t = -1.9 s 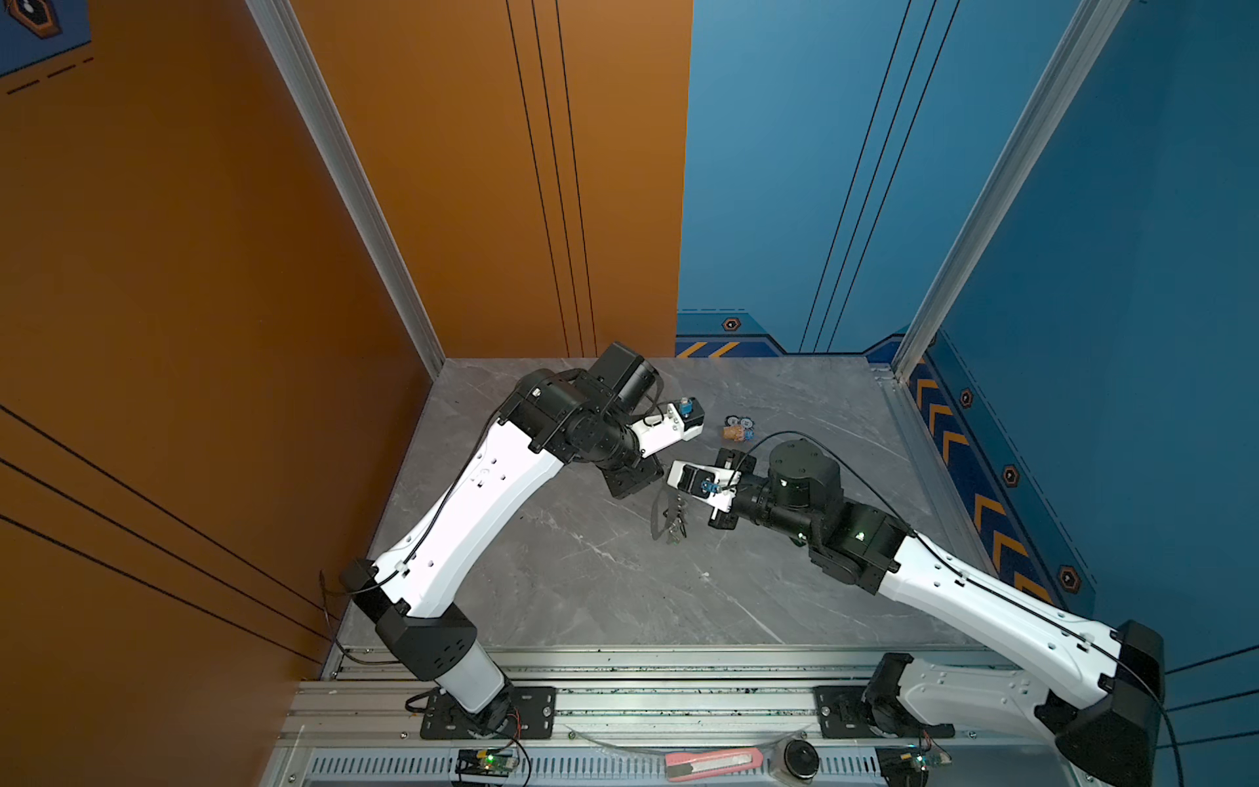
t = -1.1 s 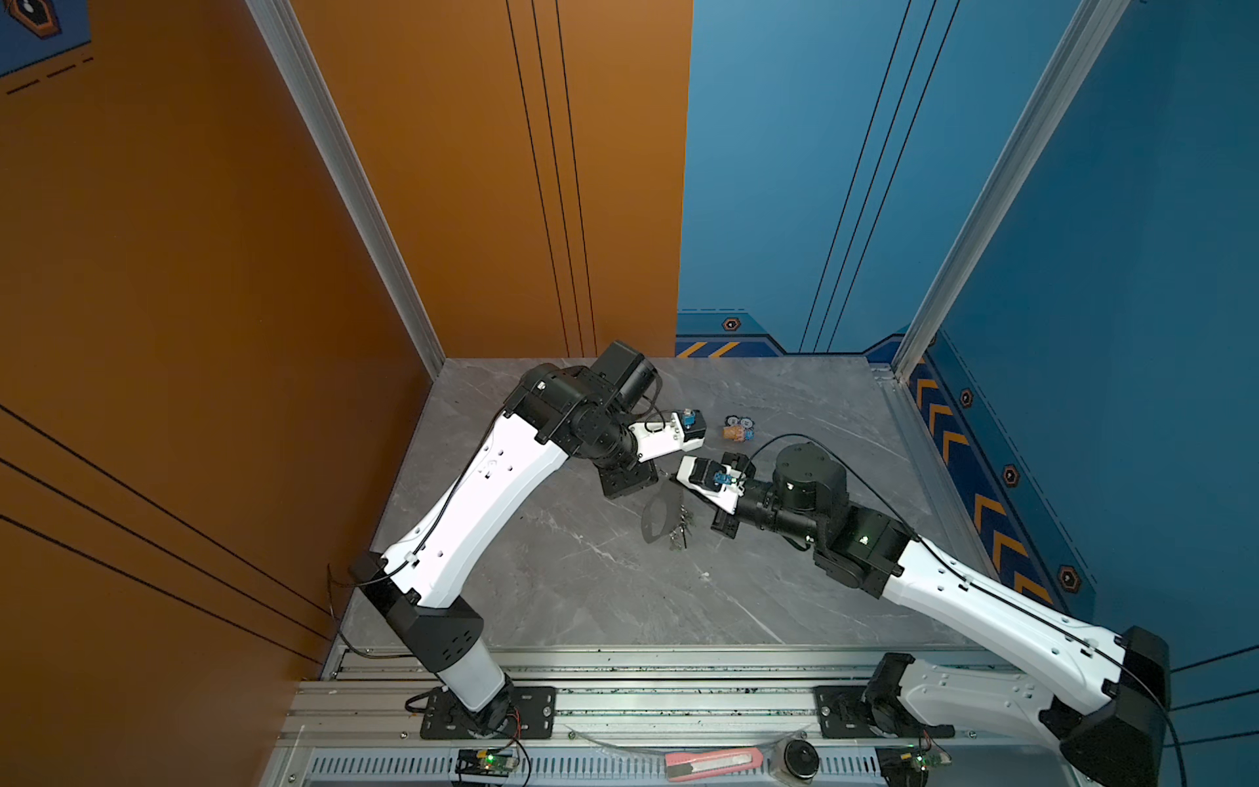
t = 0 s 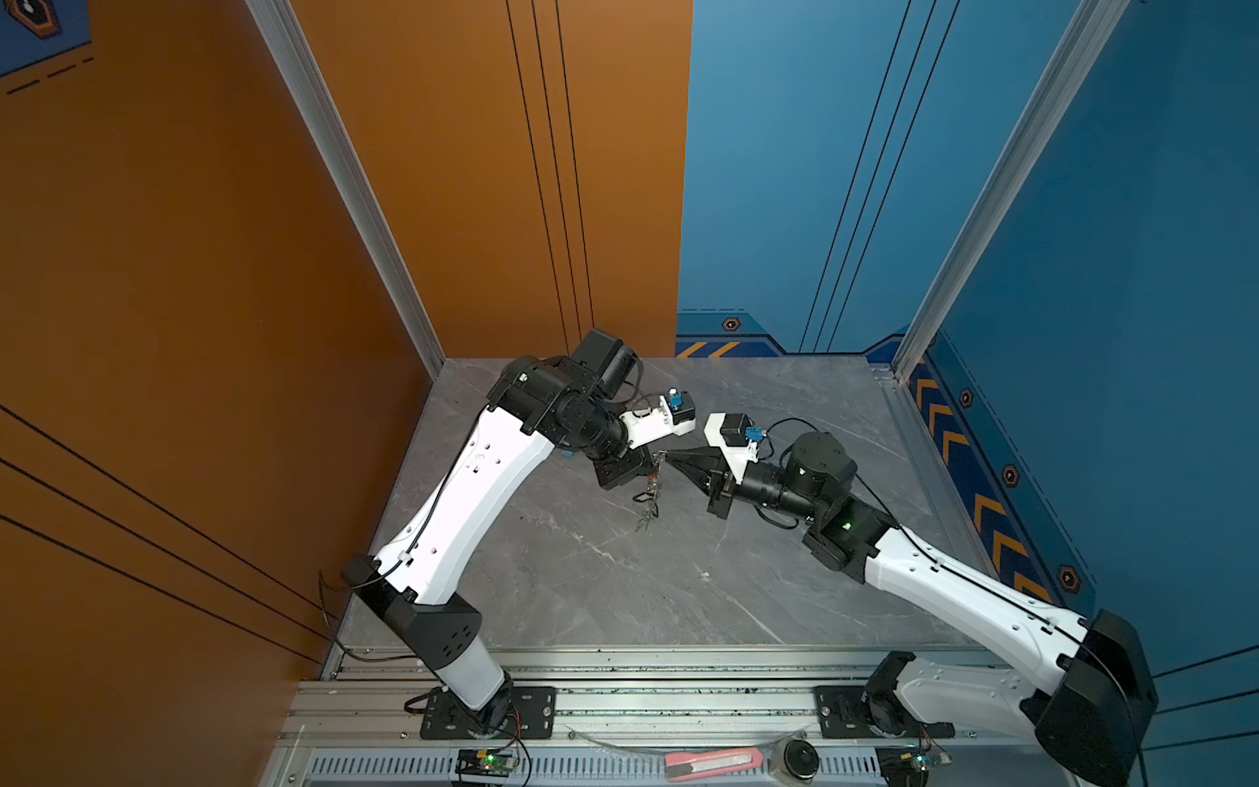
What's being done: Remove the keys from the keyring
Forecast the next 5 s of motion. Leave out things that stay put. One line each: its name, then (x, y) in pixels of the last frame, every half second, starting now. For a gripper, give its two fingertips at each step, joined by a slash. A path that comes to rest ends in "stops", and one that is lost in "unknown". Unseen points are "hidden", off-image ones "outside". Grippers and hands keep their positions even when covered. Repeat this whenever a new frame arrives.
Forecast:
robot's left gripper: (651, 471)/(652, 473) (653, 467)/(654, 469) (652, 469)/(652, 470) (645, 463)/(646, 464) (646, 455)/(647, 457) (645, 455)/(646, 456) (646, 457)/(646, 458) (645, 457)/(646, 459) (643, 457)/(644, 458) (641, 452)/(642, 453) (645, 443)/(646, 444)
robot's right gripper: (667, 456)/(668, 455) (665, 459)/(669, 450) (660, 460)/(661, 458) (663, 454)/(663, 454) (659, 440)/(659, 439) (660, 441)/(665, 433) (663, 450)/(670, 434) (655, 456)/(657, 448) (655, 453)/(655, 452) (655, 442)/(655, 442) (646, 433)/(649, 426)

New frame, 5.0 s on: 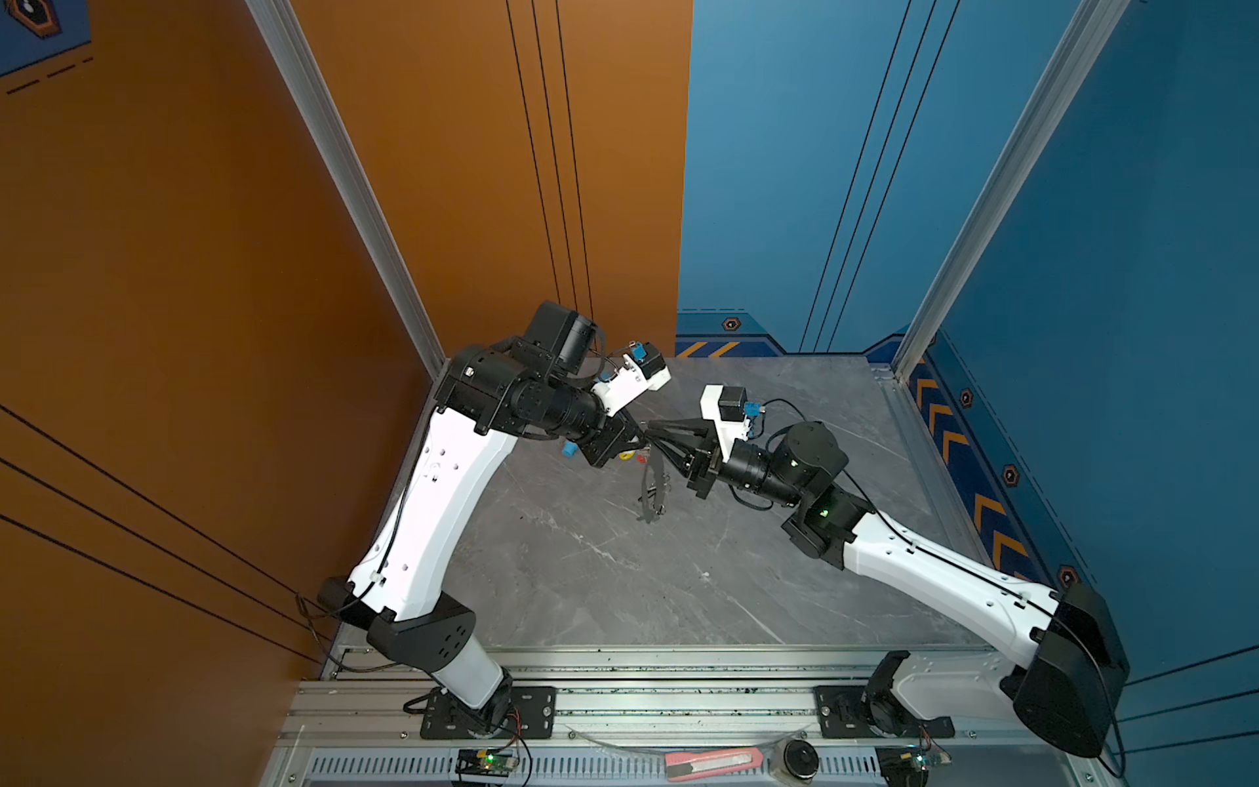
metal keyring with tagged keys: (651, 484) (654, 479) (660, 480) (661, 485) (649, 482) (645, 484) (653, 482) (657, 475) (674, 470) (685, 478) (689, 487)
key with yellow tag: (627, 453) (626, 456) (626, 458) (626, 460) (624, 465) (624, 473) (626, 480) (613, 478) (597, 496) (603, 518) (611, 527)
robot's left gripper: (645, 443)/(646, 444) (644, 446)/(645, 447) (643, 448)/(644, 450) (642, 449)/(643, 450) (637, 458)/(638, 459) (640, 460)/(641, 461) (643, 474)/(644, 475) (632, 459)/(633, 460) (603, 487)/(604, 487) (609, 510)/(610, 510) (606, 521)/(613, 522)
robot's right gripper: (646, 433)/(649, 426) (655, 447)/(660, 435) (655, 444)/(659, 431) (653, 441)/(653, 440) (657, 443)/(657, 442) (652, 441)/(652, 440) (645, 440)/(646, 440) (651, 429)/(651, 429) (689, 428)/(689, 427) (698, 440)/(698, 440) (700, 449)/(700, 448)

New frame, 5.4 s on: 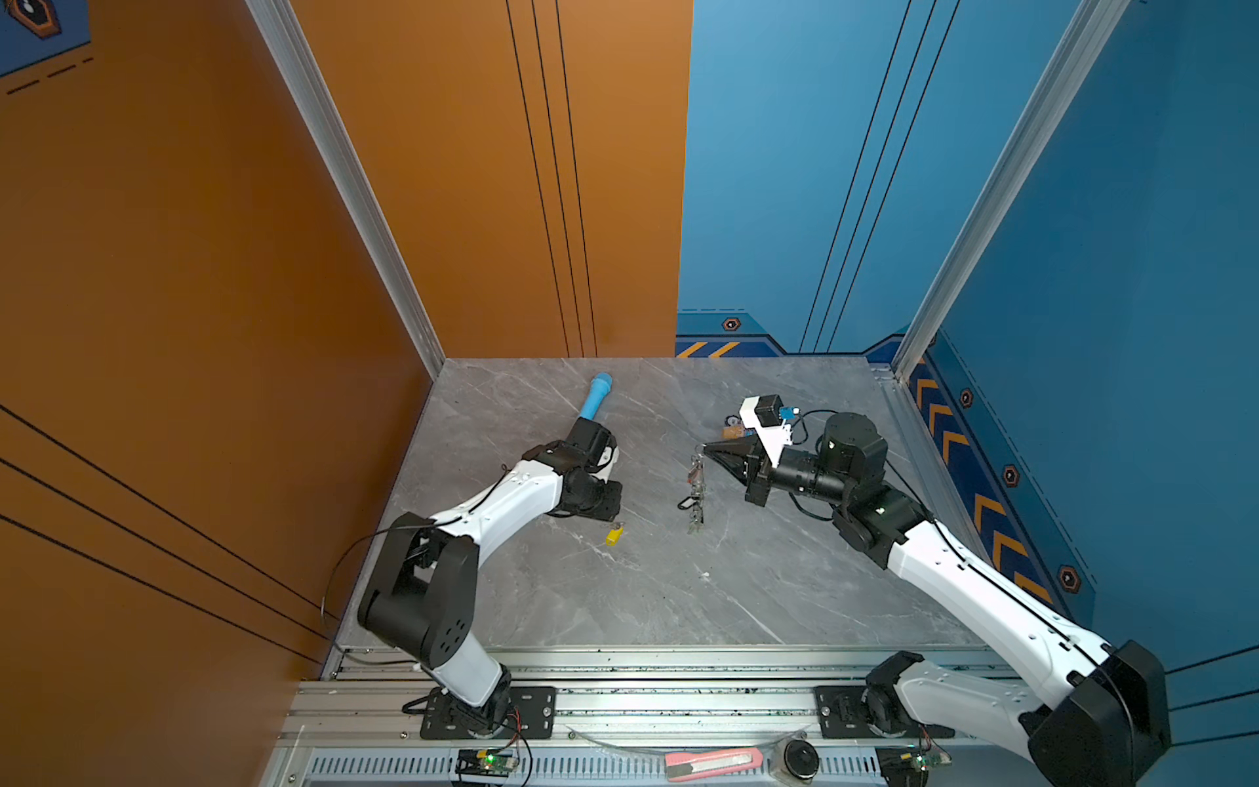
metal keyring with tagged keys: (694, 492) (694, 487) (689, 481) (687, 468) (681, 479) (686, 475) (692, 467) (653, 480) (644, 479) (657, 477) (639, 481)
robot's left gripper: (602, 507)/(619, 511) (626, 473)/(648, 489) (660, 451)/(678, 472) (678, 445)/(689, 458) (686, 444)/(691, 449) (688, 445)/(689, 446) (656, 425)/(657, 426) (643, 425)/(644, 427) stops
robot's right gripper: (705, 450)/(705, 449) (700, 441)/(700, 440) (699, 426)/(699, 425) (694, 425)/(694, 424) (692, 425)/(692, 424) (692, 424)/(692, 423) (697, 422)/(697, 421) (683, 455)/(686, 444) (670, 464)/(677, 445) (660, 446)/(665, 434) (653, 434)/(657, 422)

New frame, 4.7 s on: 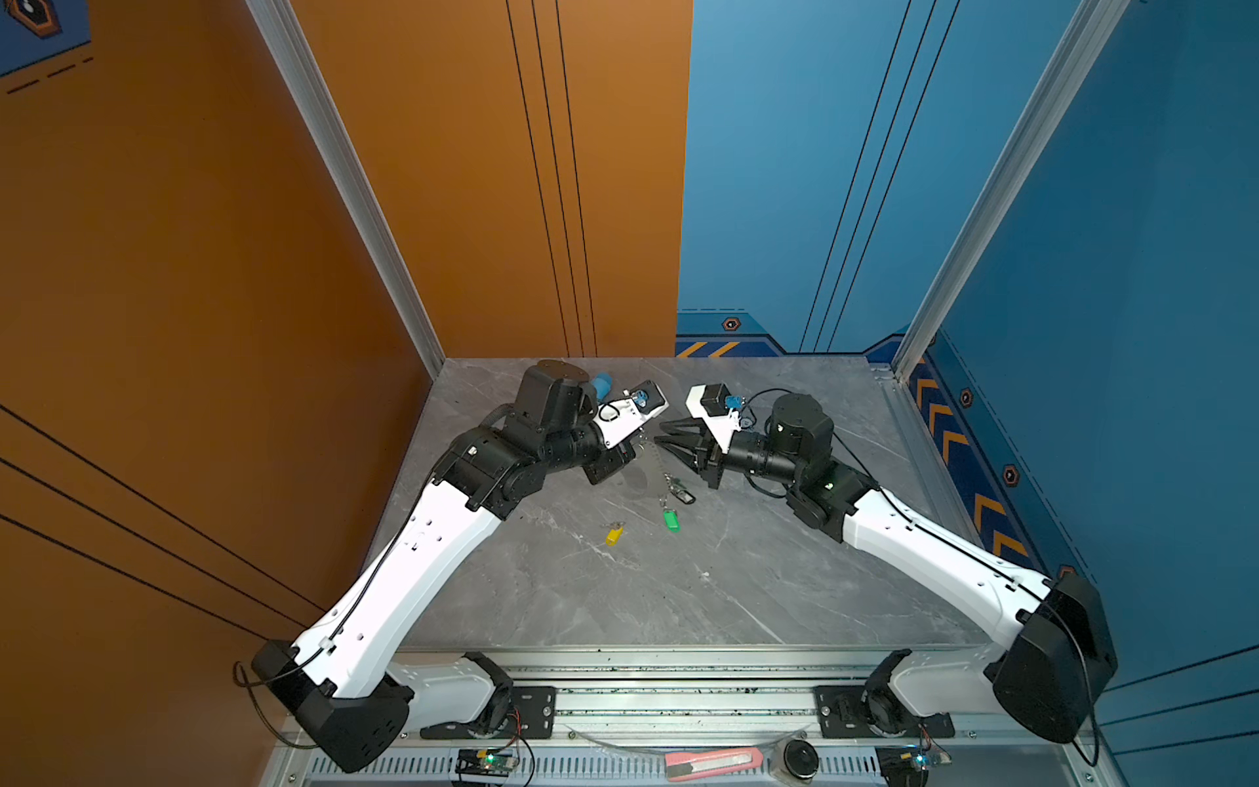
metal keyring with tagged keys: (663, 480) (625, 481) (644, 477) (637, 484) (634, 482) (635, 484) (637, 480) (643, 484) (653, 494) (653, 485) (651, 482)

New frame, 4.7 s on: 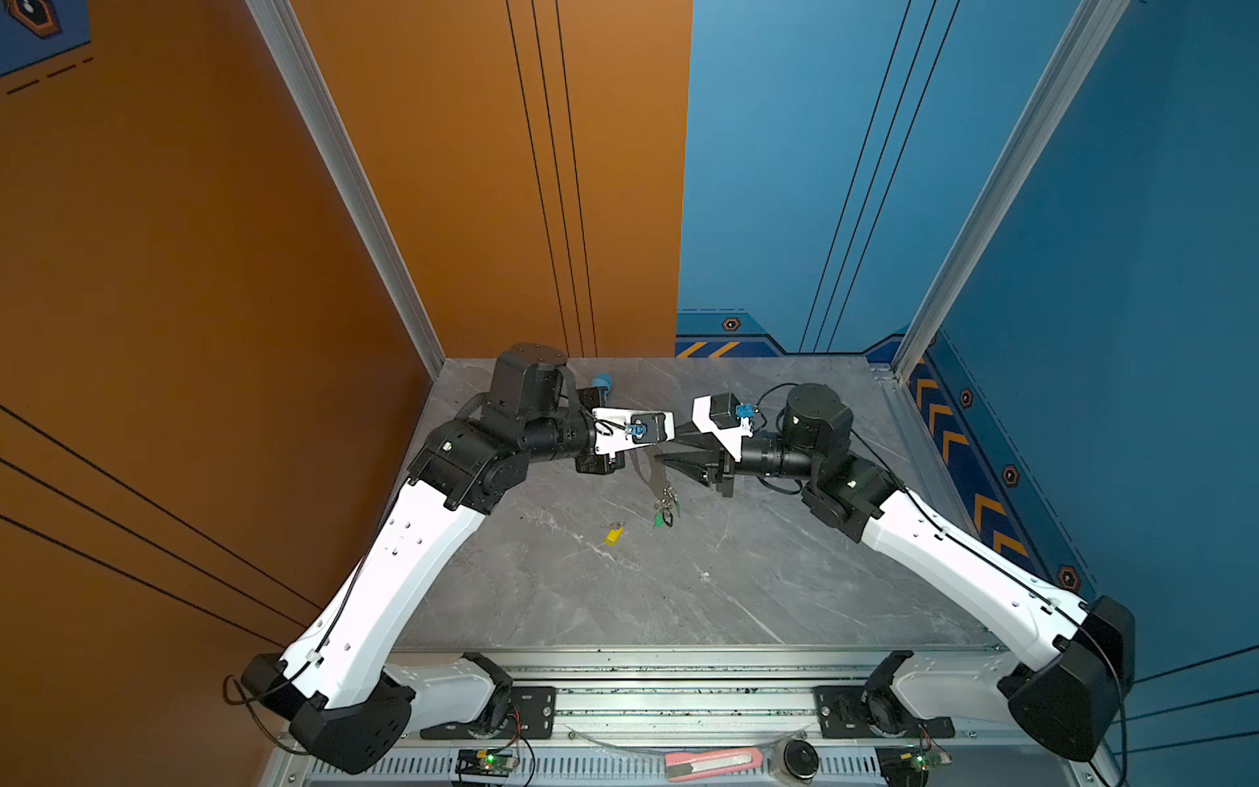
metal keyring with tagged keys: (657, 484) (647, 480) (647, 472) (654, 463) (653, 464) (651, 454) (650, 457) (644, 459) (637, 460) (639, 457) (642, 449)
robot's left gripper: (651, 423)/(651, 425) (652, 423)/(652, 426) (645, 419)/(645, 421) (630, 411)/(631, 413) (636, 415)/(636, 417) (643, 421)/(644, 423) (629, 408)/(630, 410) stops
robot's right gripper: (656, 457)/(659, 437) (656, 446)/(657, 443) (659, 439)/(659, 438) (661, 423)/(661, 423) (658, 418)/(658, 417) (654, 411)/(654, 410) (655, 412)/(655, 412) (657, 415)/(657, 414) (645, 443)/(648, 432) (640, 428)/(647, 411) (628, 419)/(630, 414)

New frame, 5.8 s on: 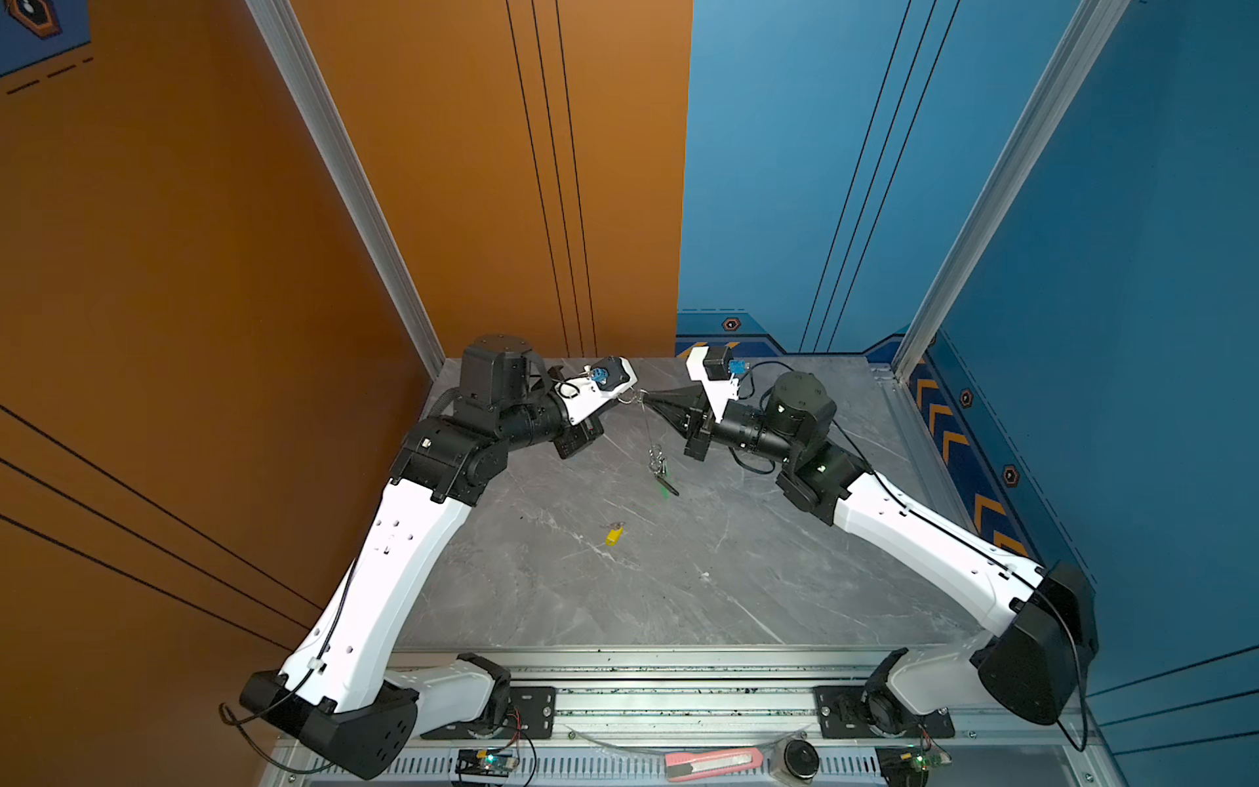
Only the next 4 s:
metal keyring with tagged keys: (647, 437) (625, 437) (647, 434) (640, 444) (643, 441) (646, 445) (645, 440) (647, 446) (635, 461)
robot's left gripper: (615, 398)/(616, 400) (619, 404)/(620, 406) (618, 403)/(619, 404) (627, 410)/(628, 412) (627, 405)/(628, 407) (627, 401)/(628, 403) (632, 397)/(633, 399) (640, 405)/(640, 407) (635, 410)/(636, 412)

